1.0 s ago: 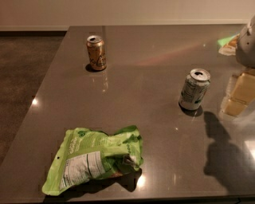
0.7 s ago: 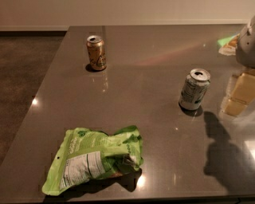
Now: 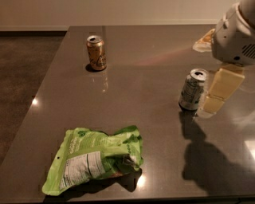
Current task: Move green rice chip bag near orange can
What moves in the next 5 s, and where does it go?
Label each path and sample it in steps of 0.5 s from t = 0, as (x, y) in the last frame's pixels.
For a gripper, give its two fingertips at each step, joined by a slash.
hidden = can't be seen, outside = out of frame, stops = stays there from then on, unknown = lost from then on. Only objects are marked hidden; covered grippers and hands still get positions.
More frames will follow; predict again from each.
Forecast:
green rice chip bag: (94, 157) (94, 157) (94, 157) (94, 157) (94, 157) (93, 156) (94, 152) (95, 142) (92, 117) (86, 98) (83, 88)
robot gripper: (202, 116)/(194, 48) (181, 135)/(169, 65) (160, 154)/(144, 83) (143, 172)/(124, 99) (133, 188)/(114, 111) (123, 180)/(109, 127) (119, 164)/(110, 133) (116, 143)/(110, 126) (111, 116)/(106, 101) (103, 98)/(100, 84) (98, 88)/(95, 76)

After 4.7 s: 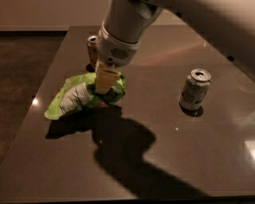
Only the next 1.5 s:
green rice chip bag: (85, 93) (83, 85) (85, 80) (92, 78)
robot gripper: (100, 93)/(98, 80) (96, 85)/(94, 73) (98, 79)/(96, 69) (103, 77)/(101, 66)

